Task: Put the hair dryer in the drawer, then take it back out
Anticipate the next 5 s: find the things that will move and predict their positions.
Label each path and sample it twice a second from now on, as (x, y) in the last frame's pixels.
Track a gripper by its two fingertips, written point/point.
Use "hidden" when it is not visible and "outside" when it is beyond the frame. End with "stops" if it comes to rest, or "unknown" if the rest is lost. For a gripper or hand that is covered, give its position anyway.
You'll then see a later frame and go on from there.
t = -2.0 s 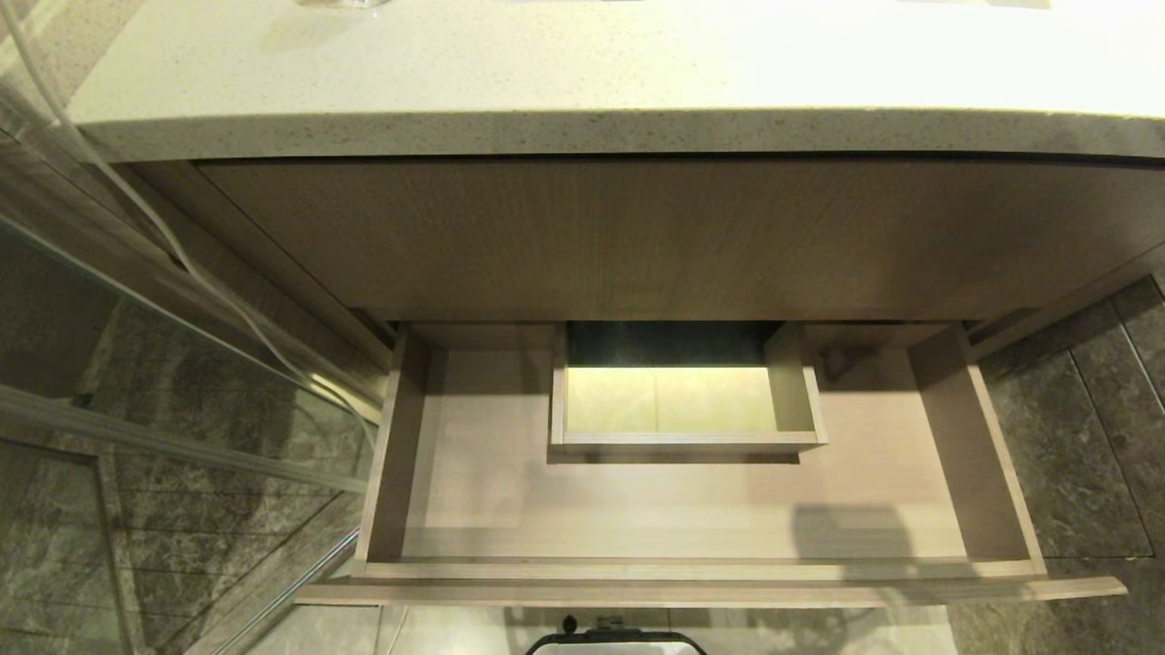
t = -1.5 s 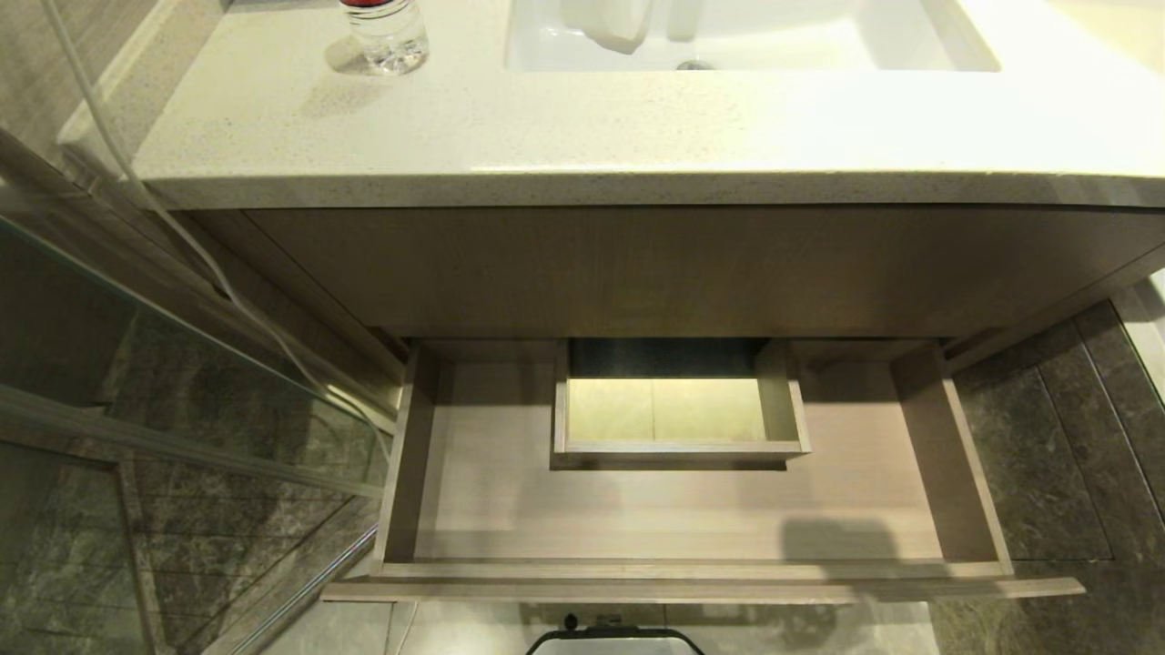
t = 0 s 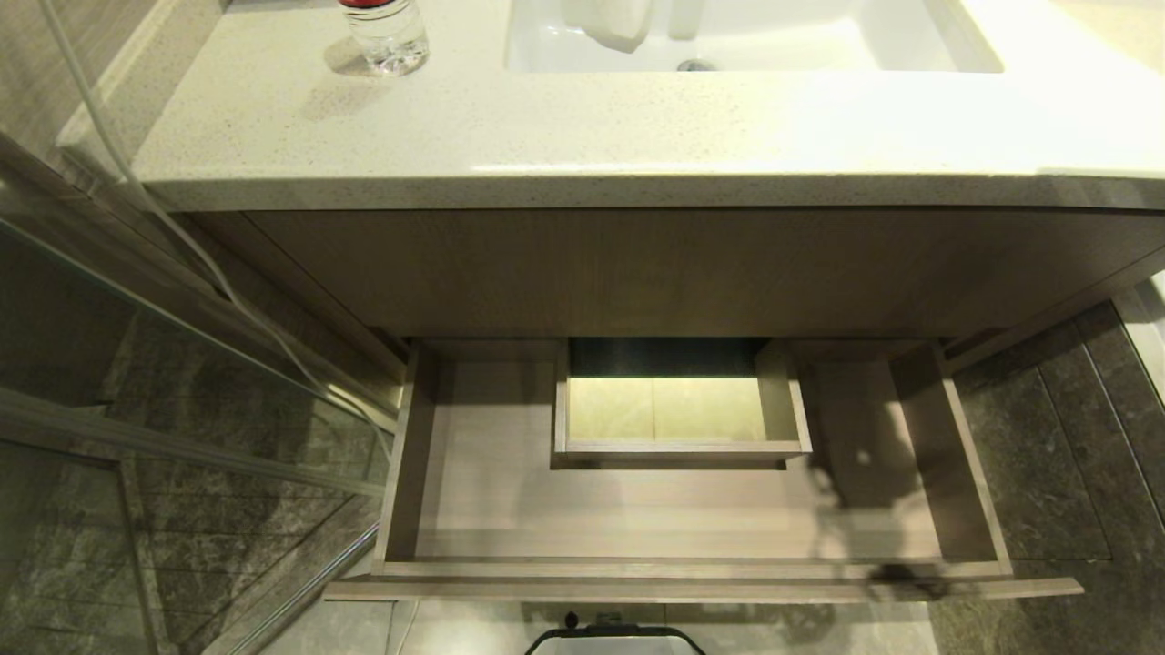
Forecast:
light wooden drawer: (688, 475) (688, 475) (688, 475) (688, 475) (688, 475) (690, 496) (693, 519) (695, 539) stops
robot's right gripper: outside outside outside outside outside outside outside outside outside (1163, 131)/outside (1151, 136)/outside

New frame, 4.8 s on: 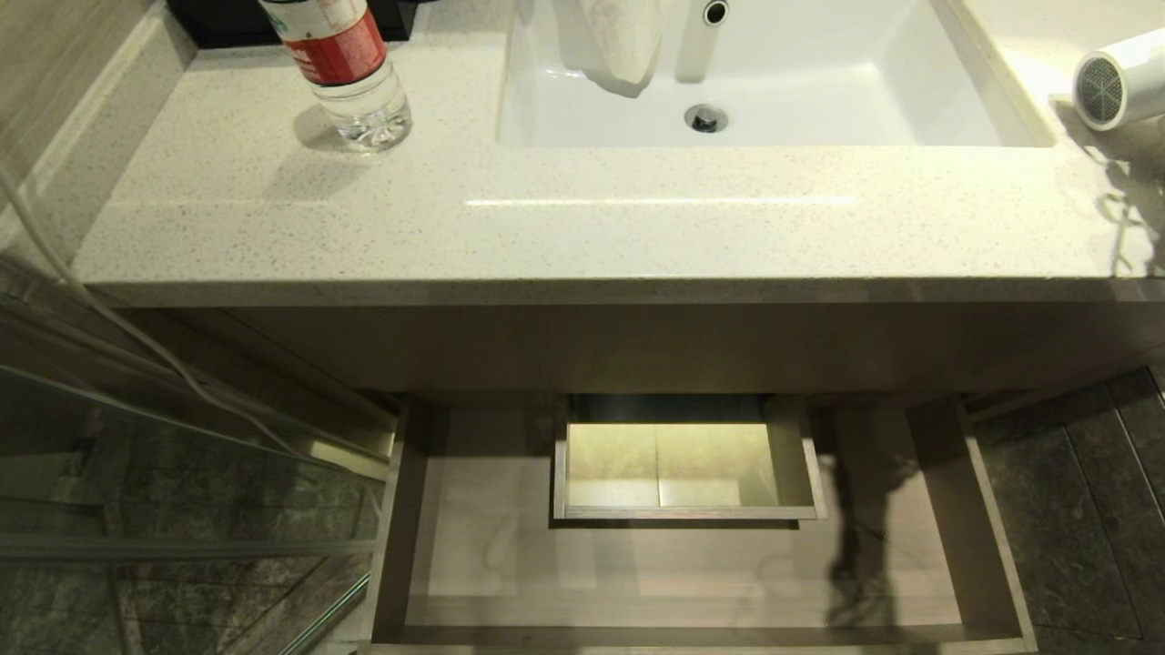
white hair dryer: (1138, 82) (1136, 80) (1134, 79) (1134, 74) (1139, 65) (1140, 67) (1130, 78) (1113, 95) (1106, 102) (1098, 107) (1093, 109)
robot's right gripper: (1152, 137)/outside (1152, 134)/outside (1155, 133)/outside (1161, 124)/outside outside outside (1149, 124)/outside (1109, 136)/(1151, 121) (1105, 138)/(1146, 123) (1097, 140)/(1153, 120) (1072, 142)/outside

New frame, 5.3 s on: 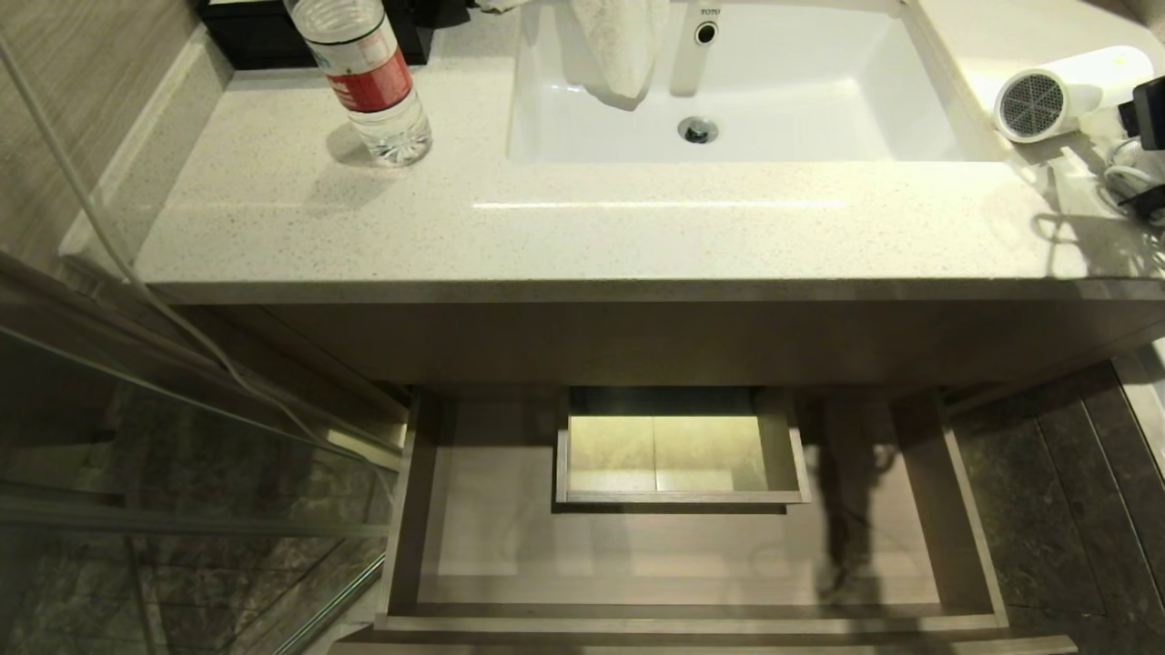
white hair dryer: (1092, 109) (1092, 109) (1092, 109) (1104, 83) (1116, 58) (1138, 14) hidden hidden hidden hidden hidden
light wooden drawer: (688, 526) (688, 526) (688, 526) (691, 524) (695, 523) (700, 519) (704, 517) (703, 509) (702, 481) (699, 433) (702, 427)
robot's right gripper: (1079, 128)/outside (1150, 98)/outside outside outside outside outside outside outside outside outside outside

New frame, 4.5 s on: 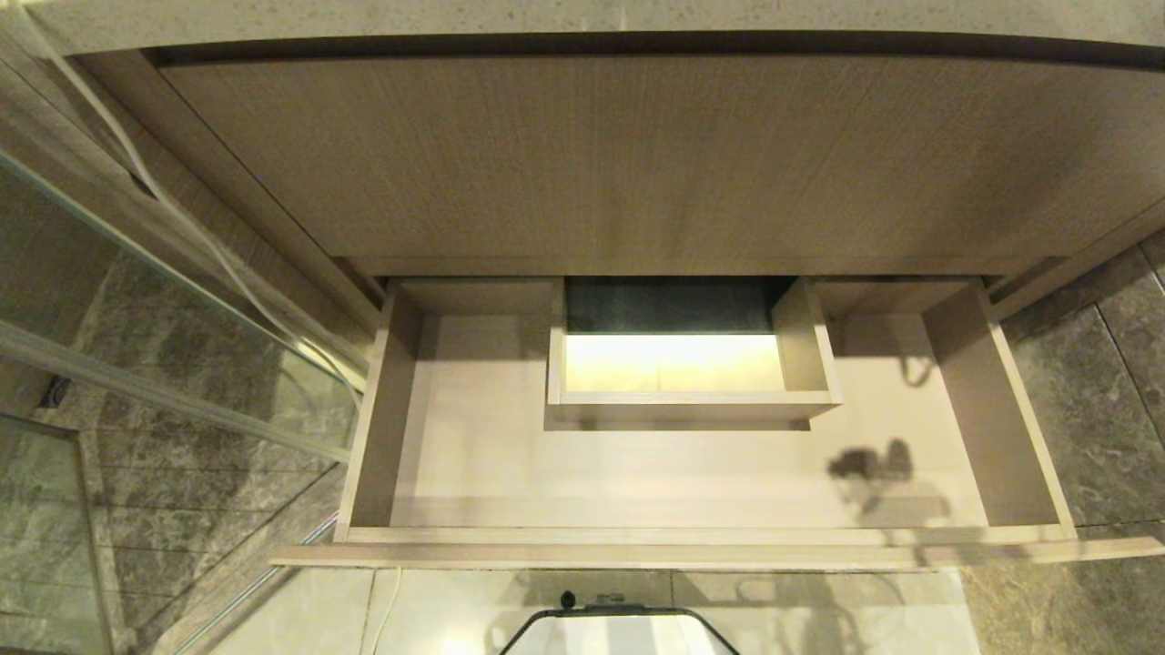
robot's right gripper: outside outside outside outside outside outside outside outside outside (1160, 644)/(1163, 643) (1163, 653)/outside

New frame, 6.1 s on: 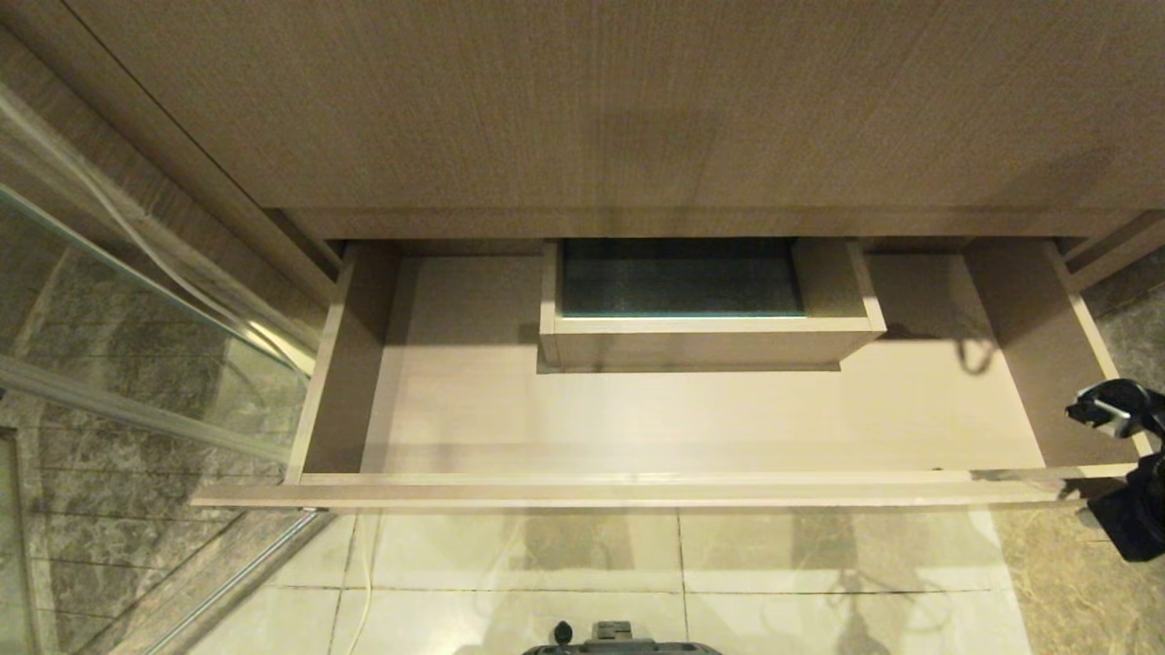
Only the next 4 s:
light wooden drawer: (704, 378) (703, 308) (704, 278) stops
robot's right gripper: (1075, 521)/(1077, 520) (1058, 332)/(1061, 331) (1132, 348)/(1134, 347) outside outside outside outside outside outside

